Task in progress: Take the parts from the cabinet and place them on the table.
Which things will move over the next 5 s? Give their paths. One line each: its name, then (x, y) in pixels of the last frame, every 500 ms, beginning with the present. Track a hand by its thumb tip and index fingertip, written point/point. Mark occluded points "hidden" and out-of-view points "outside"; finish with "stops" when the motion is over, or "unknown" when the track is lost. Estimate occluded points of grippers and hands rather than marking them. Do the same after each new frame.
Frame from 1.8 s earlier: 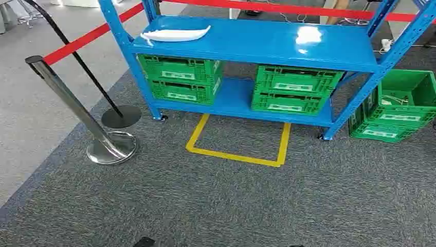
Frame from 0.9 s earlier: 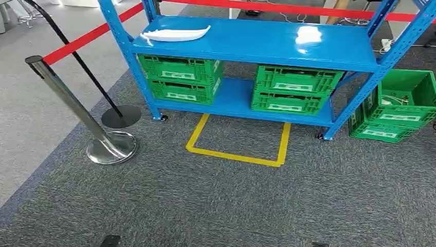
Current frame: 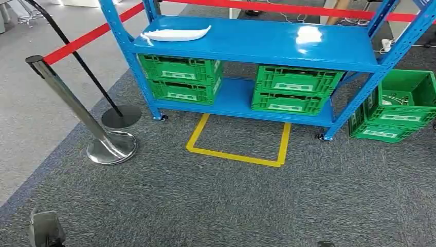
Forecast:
white curved plastic part: (175, 35) (175, 35) (181, 34) (175, 36) (158, 44) (154, 53) (146, 63) (151, 76) (140, 85) (149, 88) (142, 95)
left robot hand: (52, 217)/(35, 207) (65, 180)/(54, 154) (65, 171)/(49, 134) (62, 169)/(45, 128) (57, 171)/(36, 130) (58, 172)/(38, 131) (59, 173)/(37, 132) (65, 173)/(44, 130) (67, 177)/(50, 134) (68, 169)/(52, 128) (69, 171)/(51, 130)

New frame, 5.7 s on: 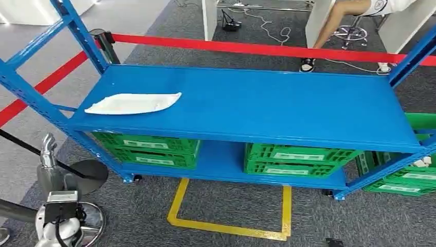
white curved plastic part: (133, 104) (128, 113) (124, 123) (127, 130) (133, 137) (128, 145) (123, 149) (118, 152) stops
left robot hand: (69, 175)/(51, 134) (69, 177)/(50, 136) (68, 178)/(48, 137) (68, 179)/(48, 137) (70, 178)/(52, 136) (74, 178)/(60, 135) (76, 175)/(73, 137) (79, 171)/(87, 140) (79, 170)/(88, 140) (79, 169)/(85, 140) (79, 168)/(82, 139)

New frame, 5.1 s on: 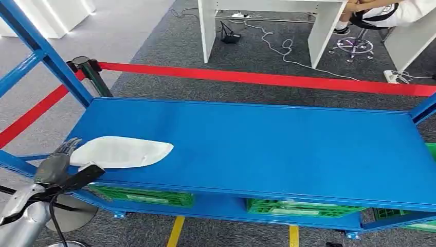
white curved plastic part: (119, 152) (115, 148) (112, 147) (86, 143) (64, 146) (42, 149) (42, 150) (39, 150) (31, 148) (19, 148) (13, 148)
left robot hand: (79, 168)/(81, 139) (81, 166)/(89, 158) (78, 168)/(85, 160) (71, 167)/(71, 155) (70, 164)/(60, 152) (69, 161)/(49, 149) (72, 162)/(51, 150) (71, 161)/(48, 150) (64, 158)/(40, 148) (54, 159)/(29, 148) (46, 161)/(23, 148)

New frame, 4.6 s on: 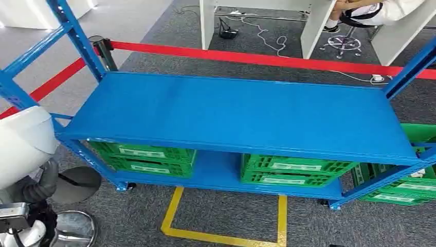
white curved plastic part: (17, 147) (11, 148) (7, 148) (5, 147) (7, 150) (10, 155) (6, 151) (6, 154) stops
left robot hand: (52, 160)/(27, 147) (45, 162)/(22, 148) (39, 163)/(17, 148) (36, 163)/(15, 148) (37, 166)/(16, 151) (41, 169)/(20, 156) (34, 168)/(15, 153) (34, 170)/(15, 155) stops

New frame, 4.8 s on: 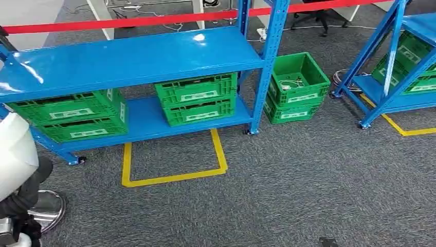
white curved plastic part: (7, 156) (7, 156) (5, 158) (5, 160) (4, 162) (7, 162) (8, 160) (3, 153) (2, 149) (2, 146) (3, 145)
left robot hand: (34, 171)/(16, 157) (33, 171)/(16, 157) (33, 173)/(14, 159) (32, 176)/(14, 161) (31, 178)/(13, 163) (35, 177)/(16, 163) (35, 176)/(16, 161) (30, 170)/(11, 155) (31, 166)/(11, 151) (31, 163)/(11, 147) (33, 162)/(12, 147)

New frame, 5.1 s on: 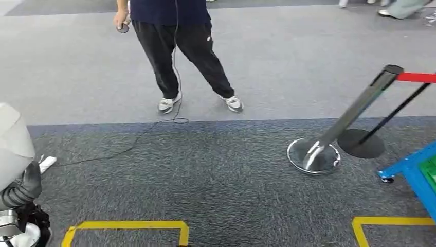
left robot hand: (33, 162)/(12, 147) (25, 156)/(5, 142) (29, 162)/(8, 147) (25, 162)/(6, 148) (20, 162)/(3, 149) (18, 162)/(2, 149) (21, 163)/(3, 149) (14, 162)/(1, 150) (20, 162)/(3, 148) stops
person's hand: (120, 27)/(115, 26) (157, 21)/(155, 20) (205, 21)/(203, 20) (262, 27)/(260, 26) (319, 32)/(318, 31) (378, 40)/(377, 38) (431, 55)/(430, 53) outside outside outside outside

